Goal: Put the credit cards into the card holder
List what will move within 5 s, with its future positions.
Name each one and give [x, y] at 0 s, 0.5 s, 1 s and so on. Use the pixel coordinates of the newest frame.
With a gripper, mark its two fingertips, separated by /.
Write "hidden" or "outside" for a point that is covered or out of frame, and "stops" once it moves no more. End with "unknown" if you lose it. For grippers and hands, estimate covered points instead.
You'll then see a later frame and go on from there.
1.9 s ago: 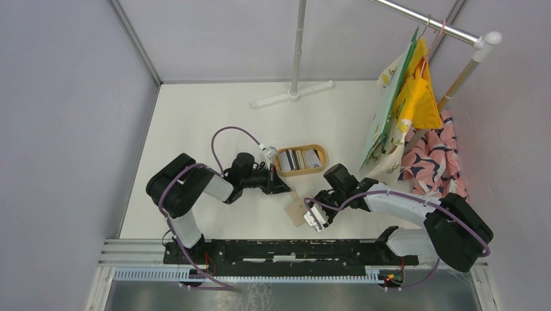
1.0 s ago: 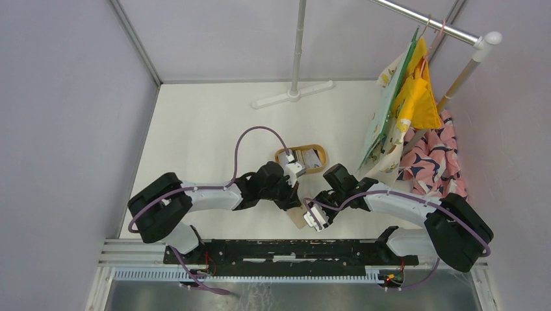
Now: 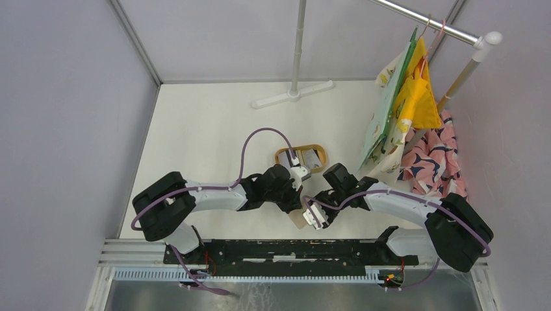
robot's right gripper: [315, 219]/[307, 208] [315, 218]/[308, 206] [308, 210]/[305, 202] [305, 207]/[302, 201] stops

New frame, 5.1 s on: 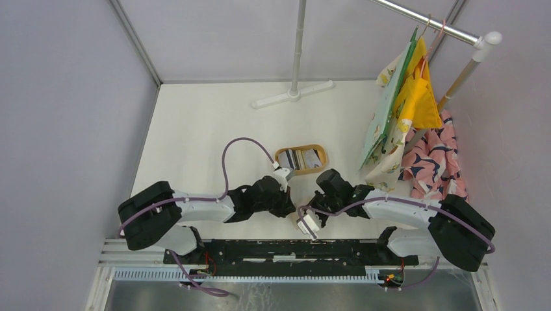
robot's left gripper: [295, 208]/[295, 208] [300, 204]/[300, 204] [302, 205]/[302, 205] [302, 206]/[302, 206] [302, 206]/[302, 206] [294, 190]/[299, 192] [266, 170]/[287, 178] [259, 160]/[280, 168] [249, 161]/[271, 169] [242, 159]/[263, 166] [241, 160]/[263, 167]
robot's right gripper: [303, 210]/[303, 210] [303, 210]/[303, 210] [303, 210]/[303, 210] [302, 210]/[302, 210] [303, 210]/[303, 210] [317, 210]/[308, 194] [321, 179]/[324, 149] [327, 152]/[345, 125] [330, 149]/[348, 124] [335, 147]/[353, 122] [336, 146]/[355, 122]

